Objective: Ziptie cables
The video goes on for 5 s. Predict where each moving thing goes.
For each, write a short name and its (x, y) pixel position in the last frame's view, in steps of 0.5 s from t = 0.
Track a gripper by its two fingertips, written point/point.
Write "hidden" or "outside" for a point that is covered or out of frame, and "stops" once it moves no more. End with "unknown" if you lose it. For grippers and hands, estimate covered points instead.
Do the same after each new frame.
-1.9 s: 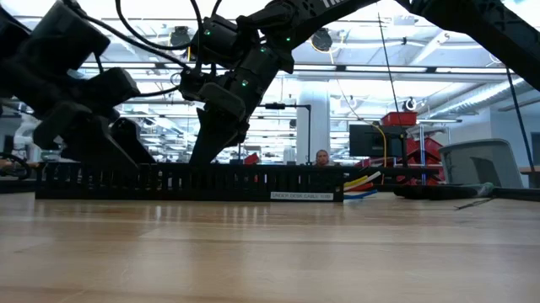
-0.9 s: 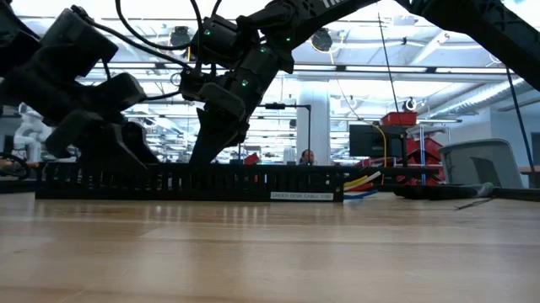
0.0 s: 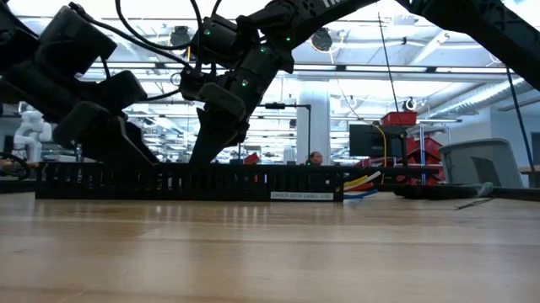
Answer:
robot's left gripper: (163, 171)/(153, 172) (162, 171)/(152, 171) (157, 175)/(148, 176) (162, 169)/(154, 170) (163, 173)/(154, 176) (163, 175)/(155, 176) (161, 176)/(153, 179) (162, 176)/(154, 179) (163, 175)/(155, 178) (157, 183)/(146, 186) (146, 196)/(124, 195)
robot's right gripper: (193, 168)/(199, 171) (193, 168)/(199, 171) (193, 168)/(199, 171) (193, 168)/(199, 171) (192, 168)/(198, 170) (192, 167)/(198, 170) (185, 165)/(191, 167) (181, 162)/(188, 165) (182, 163)/(189, 166) (181, 161)/(188, 164) (194, 167)/(200, 170)

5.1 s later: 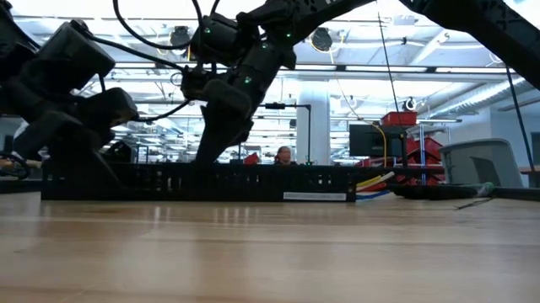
black slotted cable tray: (198, 183) (203, 183) (228, 183) (215, 183) (212, 183) stops
multicolored cable bundle: (222, 186) (230, 187) (256, 187) (242, 187) (238, 187) (237, 187) stops
robot's left gripper: (145, 196)/(121, 194) (136, 197)/(101, 194) (149, 182)/(125, 168) (169, 157)/(163, 129) (179, 186)/(170, 184) (167, 180)/(154, 180) (173, 174)/(161, 175) (171, 176)/(161, 176) (177, 182)/(168, 183) (180, 172)/(173, 171) (174, 179)/(165, 180)
robot's right gripper: (199, 168)/(204, 171) (213, 185)/(218, 189) (236, 185)/(239, 192) (217, 179)/(222, 185) (216, 178)/(220, 185) (216, 178)/(221, 185) (213, 177)/(218, 184) stops

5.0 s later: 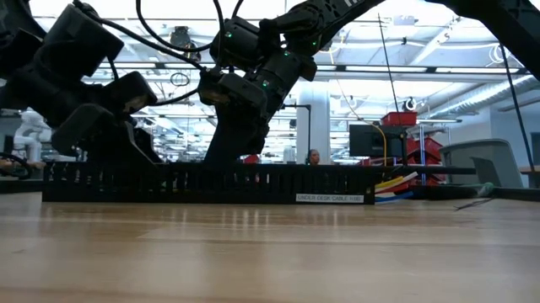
robot's right gripper: (210, 175)/(216, 182) (210, 175)/(216, 182) (210, 175)/(216, 182) (210, 175)/(216, 182) (210, 175)/(216, 182) (210, 175)/(216, 182) (210, 175)/(216, 182) (201, 170)/(208, 178) (195, 167)/(203, 175) stops

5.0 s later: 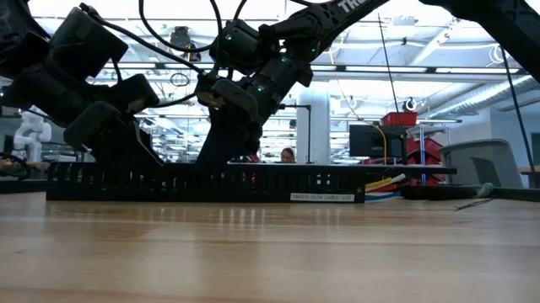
black slotted cable tray: (206, 183) (205, 183) (195, 181) (213, 182) (231, 183) (249, 183) (247, 183) (243, 183) (245, 183) stops
multicolored cable bundle: (229, 187) (229, 187) (219, 184) (237, 185) (255, 186) (273, 187) (270, 187) (266, 187) (268, 187) (273, 187) (273, 187)
black zip tie: hidden hidden hidden hidden hidden (186, 164) (186, 165) (180, 163) (176, 159) stops
robot's left gripper: (175, 178)/(171, 177) (176, 177)/(170, 177) (170, 185)/(162, 182) (170, 186)/(154, 184) (175, 144)/(160, 129) (179, 160)/(164, 147) (188, 169)/(182, 160) (175, 167)/(168, 152) (164, 166)/(156, 148) (160, 170)/(151, 151) (156, 174)/(149, 154)
robot's right gripper: (195, 166)/(202, 174) (195, 166)/(202, 174) (192, 163)/(199, 171) (196, 166)/(203, 173) (231, 182)/(234, 187) (256, 186)/(255, 190) (248, 185)/(249, 187) (243, 185)/(244, 186) (252, 195)/(252, 195) (237, 172)/(241, 175) (235, 162)/(239, 165)

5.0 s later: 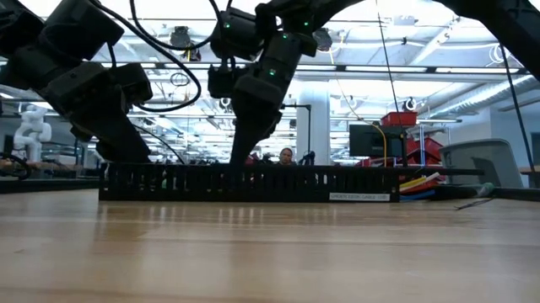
robot's right gripper: (235, 162)/(239, 165) (227, 161)/(232, 164) (225, 161)/(231, 164) (236, 176)/(241, 177) (245, 166)/(250, 167) (249, 167)/(252, 168) (243, 167)/(247, 168) stops

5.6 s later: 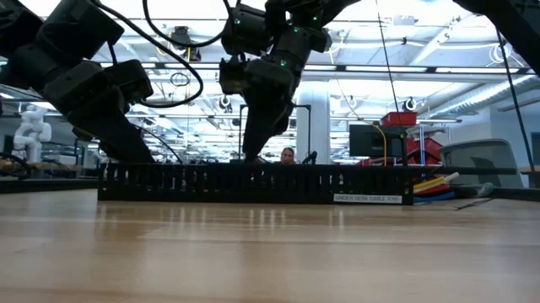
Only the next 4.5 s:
robot's left gripper: (159, 171)/(149, 154) (159, 171)/(148, 154) (157, 173)/(145, 155) (157, 173)/(145, 156) (156, 174)/(144, 156) (157, 173)/(145, 156) (178, 156)/(165, 162) (193, 166)/(179, 168) (207, 171)/(194, 172) (204, 174)/(191, 174)
robot's right gripper: (246, 152)/(250, 161) (242, 156)/(247, 163) (241, 161)/(247, 165) (252, 170)/(256, 172) (253, 172)/(260, 172) (253, 171)/(259, 172) stops

